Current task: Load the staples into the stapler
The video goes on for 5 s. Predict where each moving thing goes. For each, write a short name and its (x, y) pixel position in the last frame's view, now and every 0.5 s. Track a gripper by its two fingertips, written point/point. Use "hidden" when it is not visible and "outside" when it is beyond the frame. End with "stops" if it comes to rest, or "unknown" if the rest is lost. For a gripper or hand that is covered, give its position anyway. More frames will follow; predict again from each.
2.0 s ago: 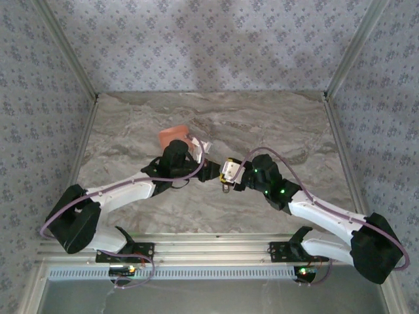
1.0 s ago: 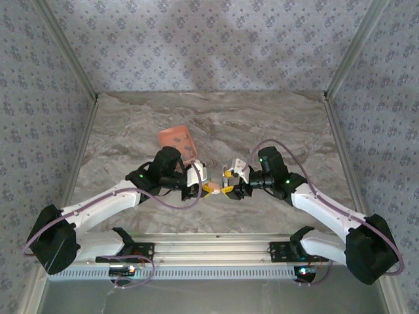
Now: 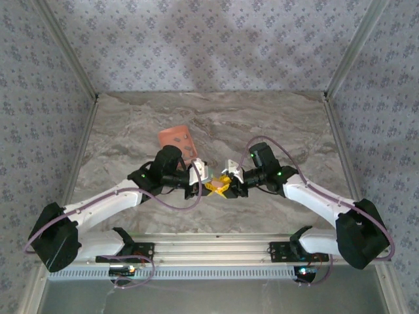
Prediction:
robot's left gripper: (216, 183)/(217, 188) (212, 176)/(214, 192) (213, 180)/(214, 194) (216, 179)/(217, 190) (218, 181)/(218, 191) (218, 183)/(218, 189) (217, 184)/(217, 189) (218, 182)/(218, 188) (212, 181)/(212, 186) stops
robot's right gripper: (217, 191)/(217, 186) (222, 189)/(222, 184) (223, 189)/(223, 184) (222, 191)/(222, 185) (222, 190)/(222, 185) (221, 192)/(221, 183) (219, 189)/(219, 182) (224, 186)/(224, 181) (230, 186)/(231, 181) (233, 186)/(235, 179) (232, 186)/(236, 178)

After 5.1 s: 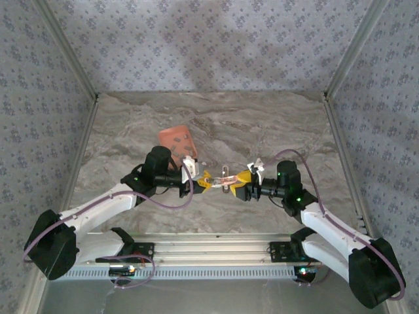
pink stapler: (224, 181) (222, 180) (219, 179) (217, 177) (227, 166) (235, 170) (241, 180) stops
robot's left gripper: (210, 179)/(211, 184) (210, 179)/(211, 184) (209, 177)/(210, 182) (207, 175)/(208, 181) (198, 167)/(205, 185) (183, 161)/(199, 177) (182, 163)/(199, 178) (183, 166)/(200, 180) (186, 163)/(203, 177) (189, 159)/(206, 173) (182, 149)/(202, 158)
robot's right gripper: (230, 187)/(236, 178) (227, 185)/(234, 176) (224, 175)/(227, 176) (225, 175)/(226, 176) (237, 164)/(239, 164) (242, 162)/(243, 160) (246, 174)/(247, 171) (244, 174)/(244, 173) (242, 174)/(242, 172) (242, 172)/(242, 169) (242, 160)/(243, 153)

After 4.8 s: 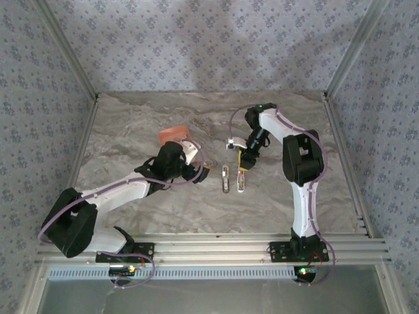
pink plastic tray: (177, 145) (177, 147) (178, 148) (178, 149) (179, 151) (181, 153) stops
robot's left gripper: (189, 155)/(206, 167) (178, 147)/(197, 153) (185, 153)/(201, 158) (191, 156)/(203, 161) (196, 165)/(206, 171) (197, 182)/(207, 189) (198, 190)/(209, 197) (172, 172)/(189, 176) (155, 180)/(172, 176) (162, 167)/(178, 164) (186, 160)/(200, 163)
robot's right gripper: (241, 170)/(241, 164) (239, 148)/(245, 142) (227, 161)/(235, 157) (228, 162)/(235, 158) (228, 166)/(236, 162) (227, 171)/(235, 166) (226, 172)/(234, 168) (211, 166)/(219, 161) (199, 162)/(207, 158) (200, 165)/(209, 161) (211, 161)/(220, 159)

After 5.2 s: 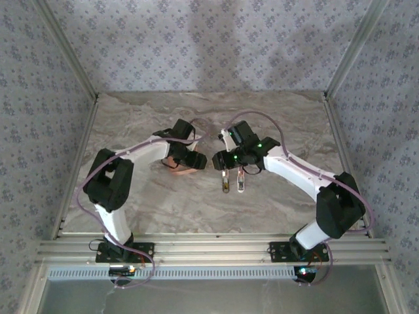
pink plastic tray: (183, 154) (183, 159) (189, 173) (189, 174) (190, 174) stops
robot's left gripper: (190, 163)/(203, 166) (197, 174)/(208, 178) (201, 191)/(212, 197) (188, 172)/(202, 176) (152, 173)/(167, 169) (149, 174)/(162, 169) (147, 175)/(160, 169) (147, 175)/(160, 169) (148, 175)/(160, 169) (148, 173)/(160, 168) (154, 171)/(166, 168)
robot's right gripper: (215, 163)/(224, 161) (218, 165)/(227, 163) (218, 165)/(227, 163) (209, 164)/(218, 161) (189, 169)/(196, 165) (193, 178)/(198, 173) (195, 179)/(200, 174) (198, 181)/(203, 176) (198, 181)/(202, 177) (198, 180)/(201, 178) (196, 170)/(199, 169)

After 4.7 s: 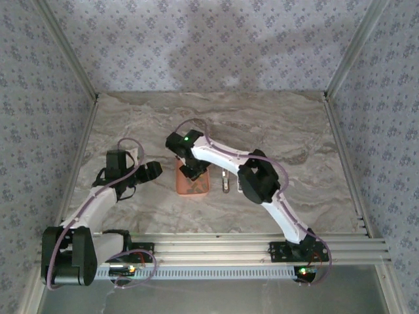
robot's left gripper: (149, 172)/(161, 167) (158, 171)/(170, 169) (168, 170)/(181, 170) (179, 170)/(192, 173) (191, 167)/(205, 172) stops
robot's right gripper: (197, 177)/(200, 175) (198, 171)/(202, 169) (205, 168)/(208, 167) (223, 174)/(227, 174) (236, 178)/(239, 178) (243, 182)/(246, 182) (242, 178)/(246, 179) (239, 177)/(243, 177) (239, 178)/(243, 179) stops

